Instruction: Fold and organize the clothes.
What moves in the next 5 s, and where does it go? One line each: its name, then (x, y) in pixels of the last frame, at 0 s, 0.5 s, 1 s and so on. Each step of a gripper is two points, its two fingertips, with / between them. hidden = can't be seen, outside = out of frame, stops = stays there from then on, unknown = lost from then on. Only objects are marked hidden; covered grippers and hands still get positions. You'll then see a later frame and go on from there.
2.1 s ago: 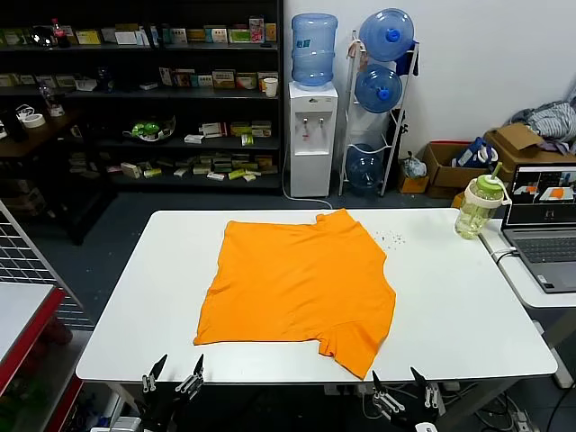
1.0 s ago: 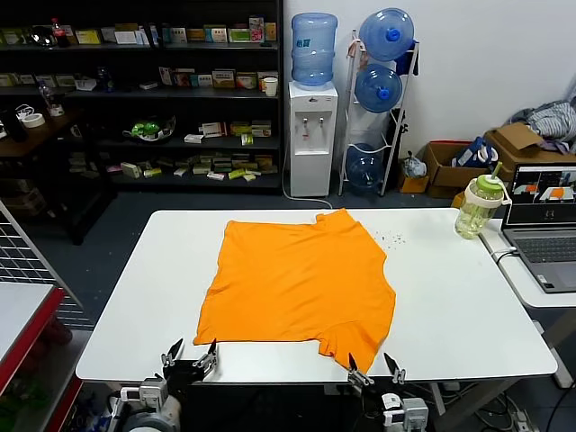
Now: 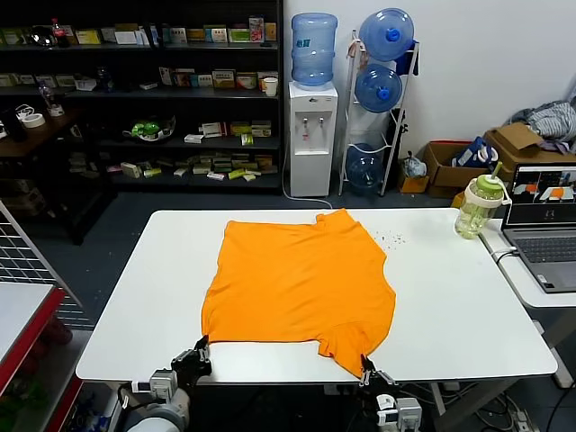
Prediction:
orange T-shirt: (301, 284) (302, 291) (304, 298) (303, 282) (303, 279) (303, 279) (303, 279) (303, 279) (303, 279) (301, 288) (303, 311)
robot's left gripper: (204, 334)/(206, 334) (197, 337)/(199, 337) (201, 332)/(203, 332) (208, 300)/(209, 300) (208, 283)/(211, 284) (192, 289)/(214, 293) (192, 309)/(224, 312) (195, 311)/(223, 312) (208, 312)/(217, 312) (204, 312)/(206, 312) (199, 346)/(202, 346)
robot's right gripper: (366, 356)/(364, 356) (384, 368)/(381, 368) (388, 337)/(385, 337) (380, 290)/(377, 290) (370, 277)/(363, 277) (394, 283)/(368, 287) (404, 308)/(374, 312) (395, 317)/(375, 320) (390, 315)/(387, 315) (402, 324)/(400, 324) (419, 356)/(413, 357)

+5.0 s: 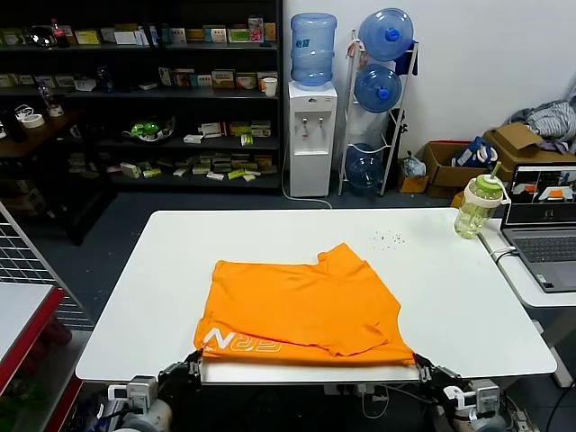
orange T-shirt: (303, 311) (302, 314) (302, 314) (302, 314) (302, 314) (302, 314) (302, 313) (302, 311) (302, 317) (302, 327) (302, 331)
robot's left gripper: (199, 346)/(202, 346) (182, 334)/(205, 335) (194, 279)/(225, 279) (206, 255)/(233, 255) (207, 256)/(234, 258) (212, 262)/(231, 263) (222, 262)/(225, 262) (218, 257)/(220, 257) (211, 266)/(213, 266) (218, 286)/(220, 286) (207, 296)/(222, 298)
robot's right gripper: (419, 356)/(413, 357) (427, 324)/(400, 327) (393, 258)/(364, 259) (372, 245)/(345, 246) (364, 251)/(339, 253) (353, 258)/(340, 259) (347, 258)/(345, 258) (357, 250)/(355, 251) (374, 270)/(372, 270) (383, 296)/(380, 296) (395, 307)/(374, 311)

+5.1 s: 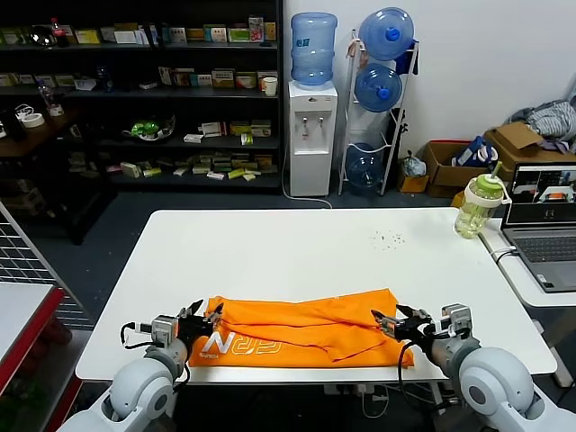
orange T-shirt: (302, 332) (302, 332) (298, 332) (293, 331) (248, 328) (196, 324) (223, 325) (239, 325) stops
robot's left gripper: (204, 298)/(223, 301) (193, 313)/(225, 316) (202, 316)/(220, 317) (207, 315)/(209, 315) (160, 304)/(162, 304) (111, 291)/(113, 291) (199, 304)/(201, 304) (261, 305)/(263, 305) (259, 302)/(276, 301) (187, 302)/(219, 297) (176, 316)/(207, 313)
robot's right gripper: (398, 308)/(373, 313) (406, 314)/(374, 319) (407, 315)/(374, 321) (406, 315)/(373, 320) (397, 310)/(365, 315) (392, 309)/(359, 314) (402, 320)/(369, 324) (409, 326)/(375, 329) (405, 327)/(371, 330) stops

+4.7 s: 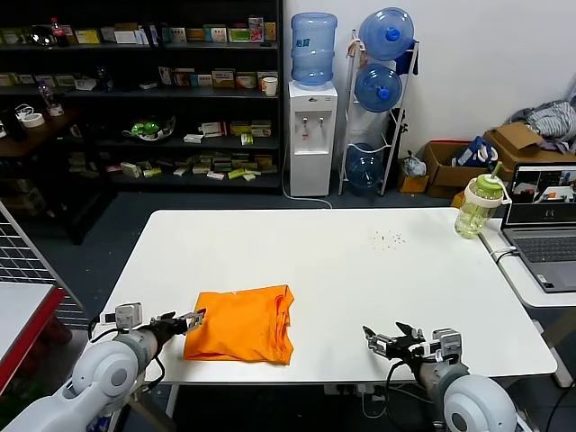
orange T-shirt: (239, 325) (239, 325) (239, 325) (239, 325) (214, 320) (150, 308) (155, 306) (252, 303) (292, 305) (309, 307) (309, 307)
robot's left gripper: (175, 310)/(207, 306) (177, 318)/(208, 315) (187, 321)/(207, 319) (198, 318)/(202, 318) (190, 305)/(192, 305) (123, 285)/(125, 286) (119, 284)/(121, 284) (274, 287)/(276, 287) (342, 286)/(344, 285) (340, 271)/(352, 270) (236, 266)/(266, 264)
robot's right gripper: (397, 326)/(364, 329) (400, 327)/(367, 330) (400, 328)/(366, 331) (400, 329)/(366, 332) (400, 326)/(367, 330) (396, 319)/(364, 323) (401, 322)/(368, 325) (428, 342)/(392, 341) (439, 349)/(401, 347) (440, 330)/(404, 331) (453, 303)/(417, 308)

